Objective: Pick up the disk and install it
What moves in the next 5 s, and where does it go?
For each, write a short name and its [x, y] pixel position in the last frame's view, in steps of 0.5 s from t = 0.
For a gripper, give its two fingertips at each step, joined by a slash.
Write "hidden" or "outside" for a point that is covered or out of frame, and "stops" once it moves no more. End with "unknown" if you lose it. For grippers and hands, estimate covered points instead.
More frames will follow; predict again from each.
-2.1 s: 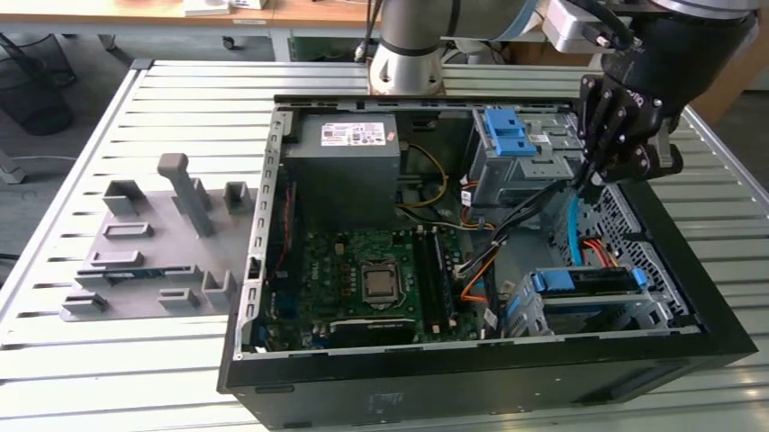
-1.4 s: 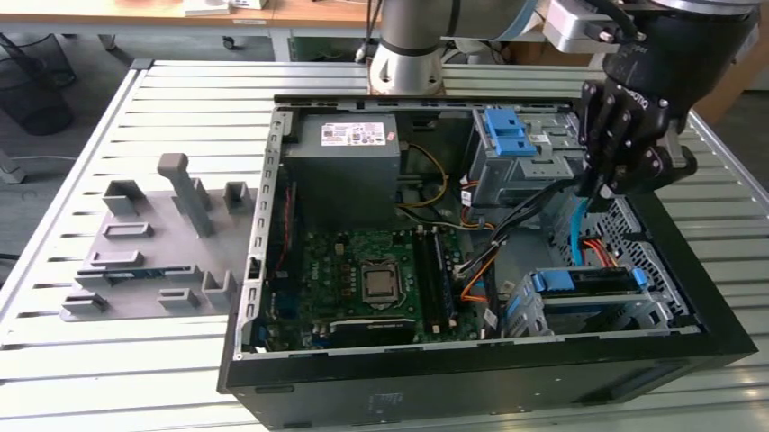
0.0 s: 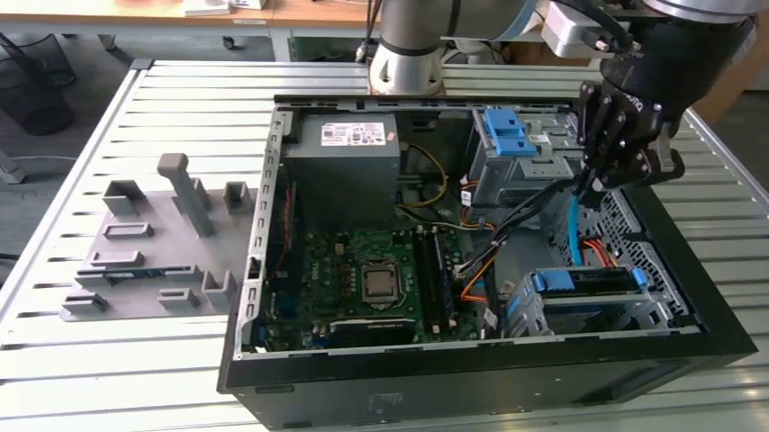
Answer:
gripper: [584, 195]/[586, 200] [585, 201]/[588, 206] [587, 216]/[590, 221] [587, 223]/[590, 228] [588, 227]/[590, 232] [590, 237]/[592, 242] [591, 240]/[594, 245] [584, 241]/[586, 246] [584, 246]/[587, 251] [586, 252]/[588, 257] [588, 261]/[591, 267]

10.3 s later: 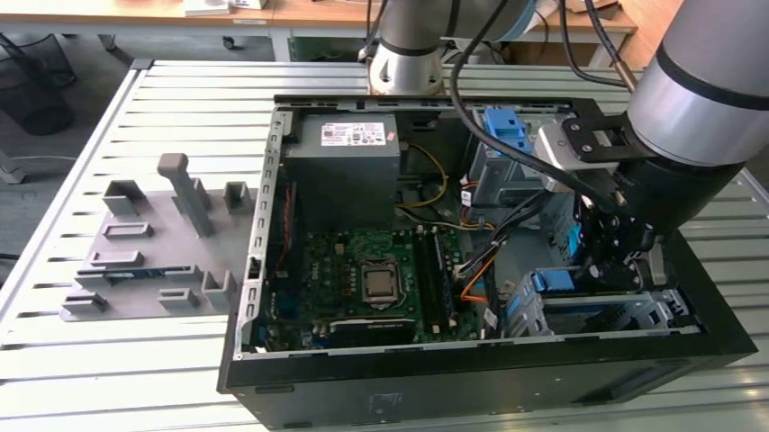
gripper: [583, 267]/[586, 276] [584, 263]/[589, 275] [585, 261]/[590, 273] [586, 260]/[591, 272] [587, 259]/[592, 271] [589, 256]/[594, 268] [595, 259]/[597, 262] [602, 261]/[603, 261] stops

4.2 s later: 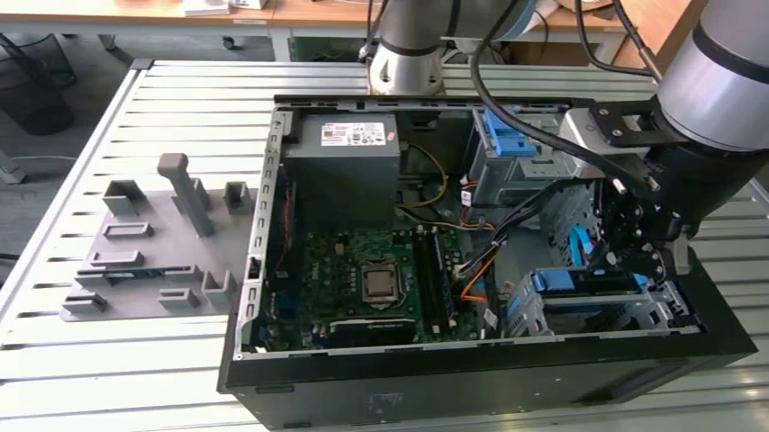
gripper: [601, 263]/[601, 263] [601, 263]/[601, 264] [601, 263]/[601, 264] [601, 262]/[601, 262] [602, 260]/[603, 261] [605, 257]/[606, 257] [608, 254]/[608, 254] [607, 252]/[608, 253] [607, 252]/[608, 253] [607, 252]/[608, 253] [609, 245]/[612, 252]

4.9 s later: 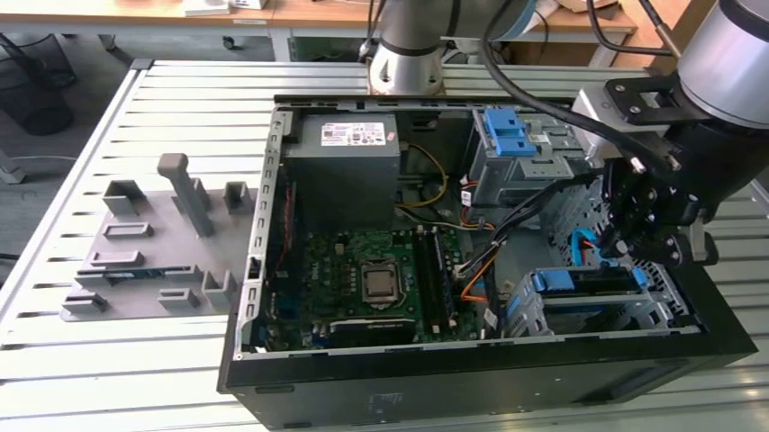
gripper: [608, 246]/[611, 253] [614, 239]/[617, 246] [616, 239]/[620, 246] [617, 243]/[621, 251] [617, 250]/[621, 258] [610, 257]/[613, 264] [605, 253]/[611, 267] [603, 253]/[610, 268] [600, 257]/[607, 272] [599, 263]/[601, 269] [593, 253]/[595, 259]

